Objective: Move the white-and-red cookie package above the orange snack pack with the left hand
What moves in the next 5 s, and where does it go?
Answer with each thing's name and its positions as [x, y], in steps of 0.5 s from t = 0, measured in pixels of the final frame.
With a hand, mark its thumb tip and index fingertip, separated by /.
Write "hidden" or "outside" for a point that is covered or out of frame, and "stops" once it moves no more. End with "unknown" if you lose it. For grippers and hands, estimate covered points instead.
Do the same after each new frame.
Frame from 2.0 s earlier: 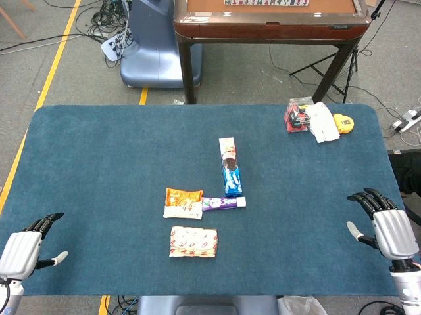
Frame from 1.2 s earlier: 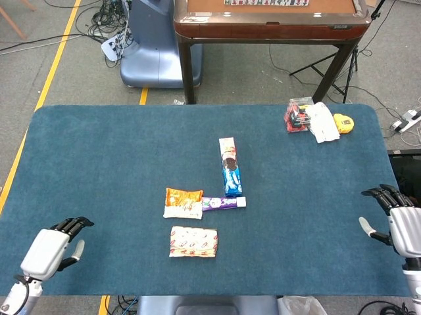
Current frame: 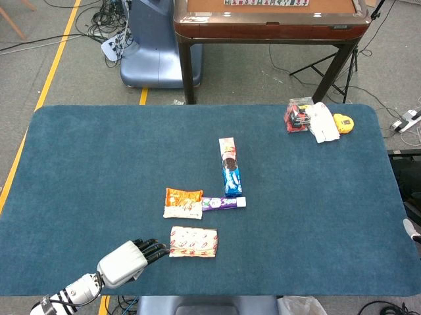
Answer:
left hand: [143, 264]/[170, 251] [164, 266]/[190, 255] [178, 260]/[203, 249] [189, 257]/[214, 247] [201, 256]/[225, 245] [206, 256]/[230, 247] [201, 255]/[225, 245] [197, 253]/[221, 246] [197, 253]/[220, 246] [199, 252]/[221, 245] [191, 251]/[209, 244]

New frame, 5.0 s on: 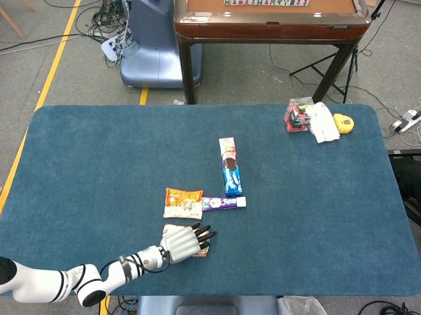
white-and-red cookie package: [185, 241] [165, 236] [151, 234] [137, 233] [128, 232] [117, 232] [112, 232] [112, 233] [112, 234] [113, 233] [114, 227]
left hand: [191, 251]/[209, 244] [173, 246]/[189, 236] [159, 243]/[175, 230] [146, 242]/[162, 228] [139, 240]/[154, 226] [131, 239]/[148, 221] [128, 241]/[147, 218] [126, 246]/[150, 213] [115, 251]/[137, 216] [112, 251]/[133, 214] [111, 242]/[130, 205]

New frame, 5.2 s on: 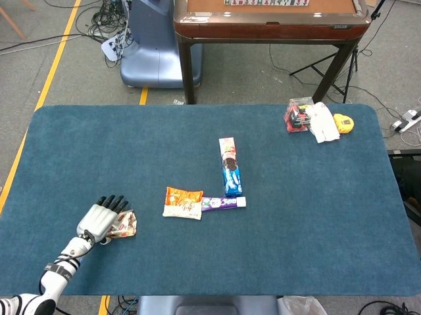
white-and-red cookie package: [114, 225] [116, 217] [118, 208] [121, 197] [124, 188] [126, 182] stops
left hand: [111, 239]/[128, 201] [113, 230]/[130, 193] [116, 220]/[133, 185] [120, 210]/[138, 176] [124, 200]/[142, 168] [124, 194]/[141, 161] [119, 196]/[132, 162] [110, 202]/[112, 168] [112, 208]/[103, 170] [119, 206]/[106, 170] [121, 209]/[109, 174]
right hand: outside outside outside [417, 220]/[420, 197] [413, 218]/[420, 194] [411, 219]/[420, 194] [409, 219]/[418, 194] [407, 219]/[415, 194] stops

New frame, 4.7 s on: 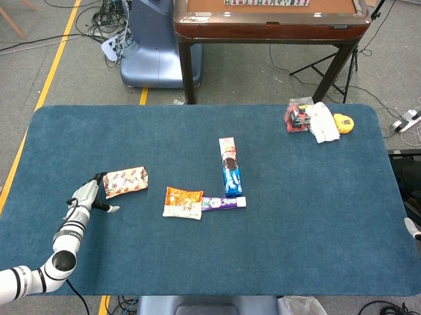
white-and-red cookie package: [126, 182] [126, 182] [130, 181] [136, 182] [141, 183] [143, 183] [143, 183] [143, 183] [148, 180] [156, 176] [161, 172]
left hand: [119, 208]/[107, 173] [123, 209]/[111, 176] [130, 208]/[118, 175] [135, 211]/[124, 177] [140, 215]/[131, 180] [146, 218]/[137, 182] [141, 220]/[133, 184] [143, 224]/[135, 188] [150, 220]/[142, 184] [157, 216]/[149, 180] [162, 209]/[154, 174]
right hand: [405, 219]/[412, 194] [407, 219]/[414, 194] [408, 219]/[415, 194] [410, 219]/[418, 194] [411, 219]/[419, 194] [410, 219]/[419, 194] [412, 219]/[420, 194] stops

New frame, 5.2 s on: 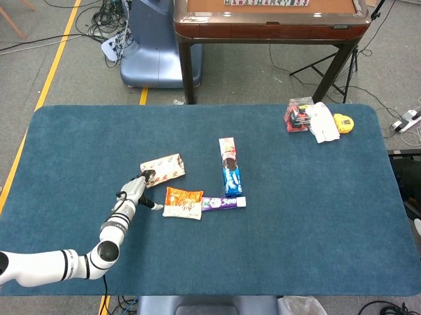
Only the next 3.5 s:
white-and-red cookie package: [163, 170] [170, 166] [178, 163] [184, 162] stops
left hand: [163, 207]/[155, 171] [170, 202]/[162, 166] [178, 201]/[172, 165] [181, 200]/[176, 164] [169, 205]/[165, 166] [139, 216]/[136, 171] [107, 229]/[104, 182] [90, 243]/[87, 198]
right hand: [415, 220]/[420, 195] [417, 220]/[420, 196] [417, 220]/[420, 196] [417, 220]/[420, 196] [414, 221]/[420, 196] [408, 222]/[415, 196] [402, 222]/[408, 196] [400, 219]/[406, 193]

